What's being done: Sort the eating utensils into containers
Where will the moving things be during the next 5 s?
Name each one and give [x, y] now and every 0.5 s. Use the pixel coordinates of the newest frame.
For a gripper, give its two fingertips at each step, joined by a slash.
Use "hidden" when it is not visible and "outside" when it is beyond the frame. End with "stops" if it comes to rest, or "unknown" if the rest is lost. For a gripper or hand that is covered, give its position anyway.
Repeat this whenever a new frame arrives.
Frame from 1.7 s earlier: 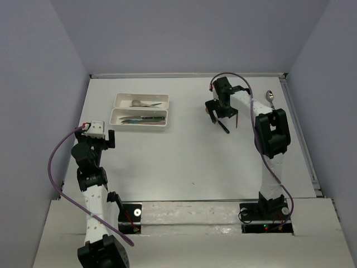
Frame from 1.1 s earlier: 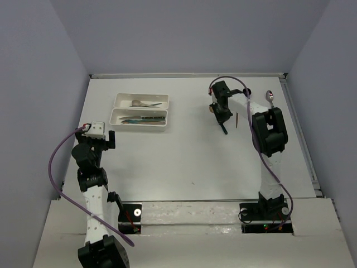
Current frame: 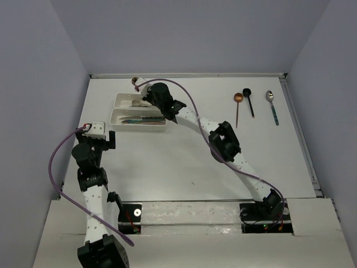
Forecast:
gold spoon with dark green handle: [146, 91] [147, 96] [147, 102] [147, 103] [147, 103] [147, 103] [147, 103] hidden hidden [147, 103] [147, 103]
copper spoon: [238, 108] [238, 108] [238, 108] [238, 108] [238, 108] [233, 109] [170, 91] hidden hidden [143, 103] [143, 103]
robot's right gripper: [150, 92]/[150, 92] [150, 101]/[155, 92] [175, 74]/[185, 66] [231, 108]/[243, 108] [233, 112]/[244, 113] [234, 110]/[234, 110] [162, 82]/[162, 82] [148, 99]/[148, 99] [148, 100]/[150, 93] [180, 68]/[195, 58] [239, 101]/[254, 100]

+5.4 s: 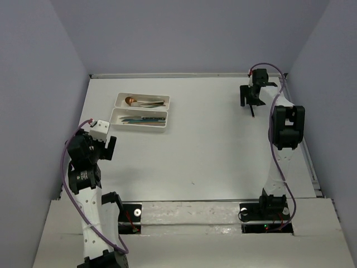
black spoon: [249, 100] [224, 93] [156, 69] hidden hidden [150, 103] stops
silver spoon with teal handle: hidden hidden [272, 107] [272, 107] [272, 107] [272, 107] [272, 107] [274, 107] [274, 106] [271, 106] [234, 97]
robot's left gripper: [87, 139]/[109, 144] [85, 138]/[106, 142] [83, 137]/[106, 141] [83, 137]/[105, 141] [84, 136]/[106, 140] [99, 128]/[119, 136] [105, 127]/[125, 137] stops
robot's right gripper: [243, 106]/[256, 105] [248, 106]/[248, 106] [163, 71]/[163, 71] [154, 102]/[154, 102] [150, 103]/[153, 91] [200, 63]/[217, 54] [267, 108]/[283, 111] [264, 111]/[278, 112] [265, 105]/[280, 106] [272, 108]/[276, 108] [240, 94]/[240, 94]

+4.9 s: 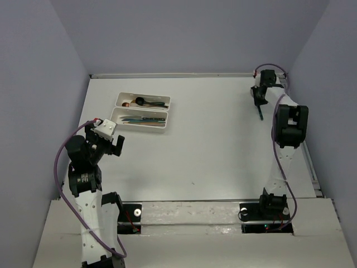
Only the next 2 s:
silver spoon with teal handle: [257, 103] [141, 71] [145, 93] [147, 100] [147, 101]
robot's right gripper: [257, 104]/[257, 104] [146, 74]/[146, 73] [149, 101]/[149, 101] [148, 103]/[152, 91] [157, 61]/[174, 48]

